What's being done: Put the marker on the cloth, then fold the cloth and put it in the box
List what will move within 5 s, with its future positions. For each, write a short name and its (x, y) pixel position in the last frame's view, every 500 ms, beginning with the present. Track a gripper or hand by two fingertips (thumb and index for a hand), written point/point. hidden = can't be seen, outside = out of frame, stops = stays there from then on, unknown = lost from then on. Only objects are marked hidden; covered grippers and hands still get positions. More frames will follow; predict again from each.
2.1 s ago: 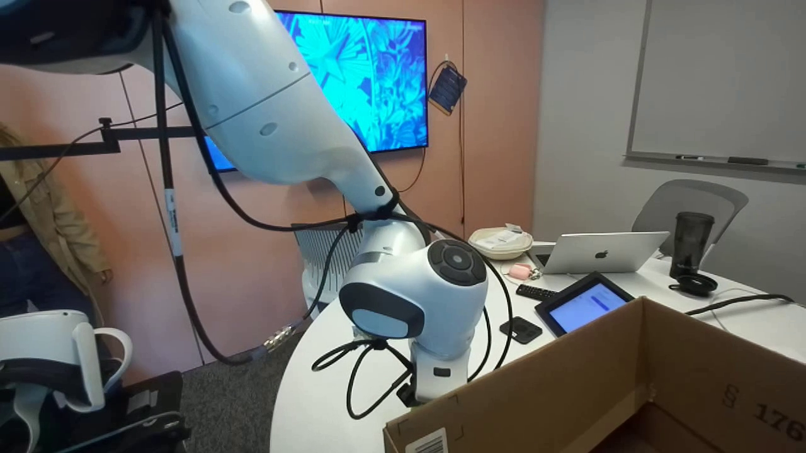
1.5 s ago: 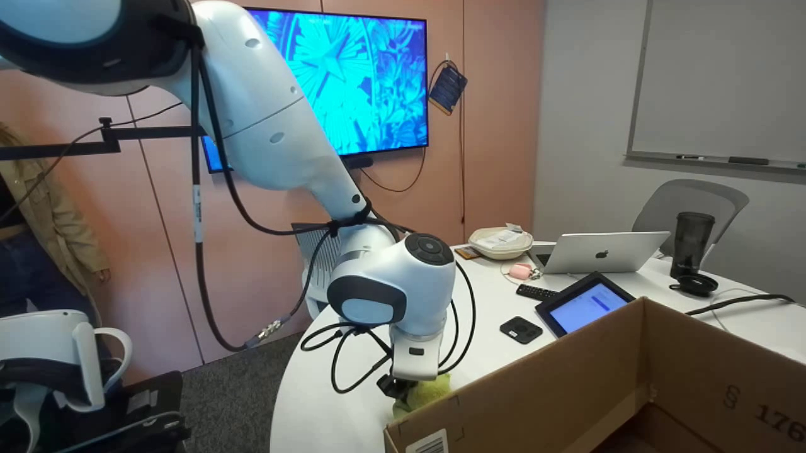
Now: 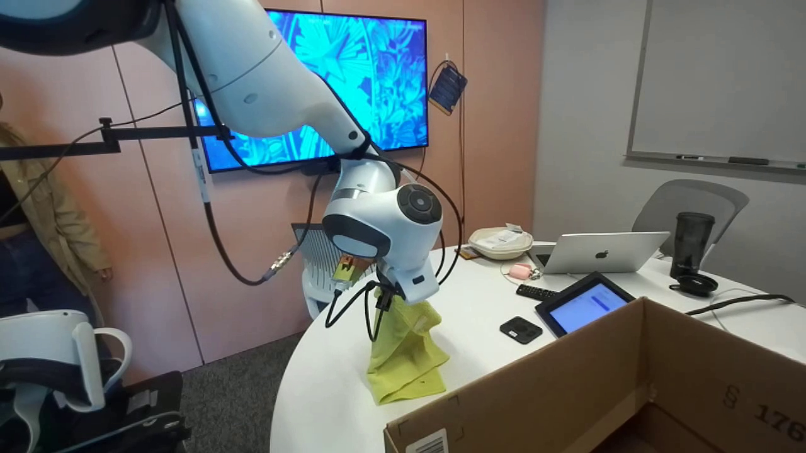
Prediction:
yellow-green cloth: (405, 352) (409, 369) (404, 377) stops
bystander's hand: (102, 277)/(108, 278) (102, 277)/(108, 278) (101, 277)/(108, 279) (103, 278)/(110, 279) (120, 272)/(127, 274) (139, 265)/(145, 266) (141, 263)/(148, 264) (137, 264)/(144, 265) (134, 265)/(140, 266) (130, 266)/(136, 267) (125, 267)/(132, 269)
gripper: (385, 300)/(386, 298) (401, 343)/(402, 342) (384, 371)/(386, 368) (373, 397)/(388, 379) (372, 370)/(398, 346) (351, 335)/(377, 318) (345, 343)/(372, 328) (346, 357)/(375, 344) (347, 376)/(378, 364) (347, 380)/(378, 369) (350, 388)/(379, 376)

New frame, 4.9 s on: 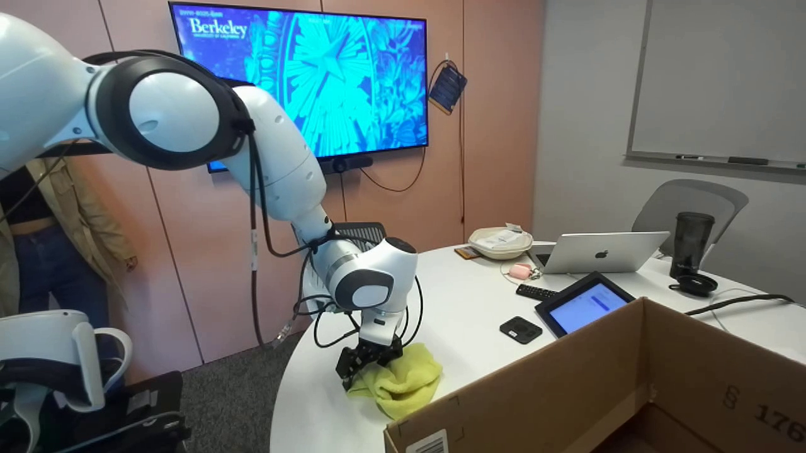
yellow-green cloth: (399, 379) (404, 380) (422, 388) (444, 386) (470, 350) (503, 319) (549, 284) (604, 291) (642, 353) (647, 431) hidden
bystander's hand: (127, 267)/(133, 268) (120, 269)/(126, 270) (113, 274)/(119, 275) (111, 276)/(117, 277) (111, 276)/(117, 277) (112, 277)/(118, 278) (115, 277)/(121, 279) (111, 278)/(117, 279) stops
gripper: (348, 387)/(379, 375) (361, 389)/(377, 382) (384, 395)/(384, 395) (413, 387)/(415, 386) (433, 352)/(435, 350) (464, 324)/(466, 322) (504, 282)/(505, 280) (547, 278)/(549, 276) (585, 341)/(589, 338) outside outside/(670, 450)

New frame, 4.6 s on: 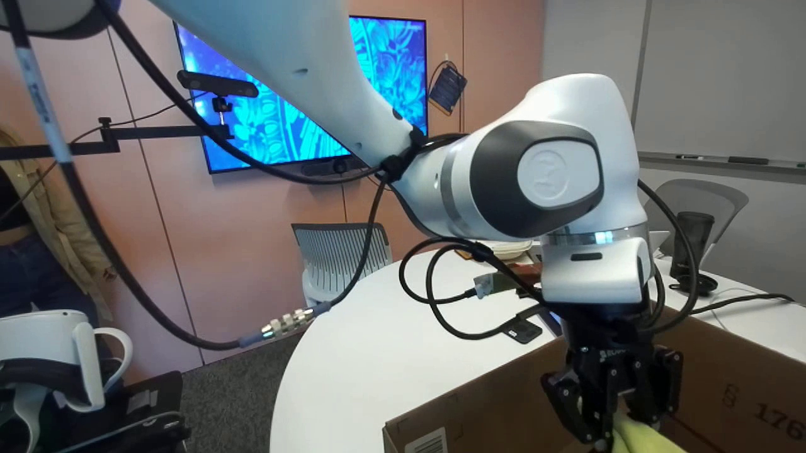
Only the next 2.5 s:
gripper: outside outside/(677, 442) (583, 378)/(657, 347) (484, 231)/(534, 207) (368, 147)/(405, 134) (257, 101)/(298, 103)

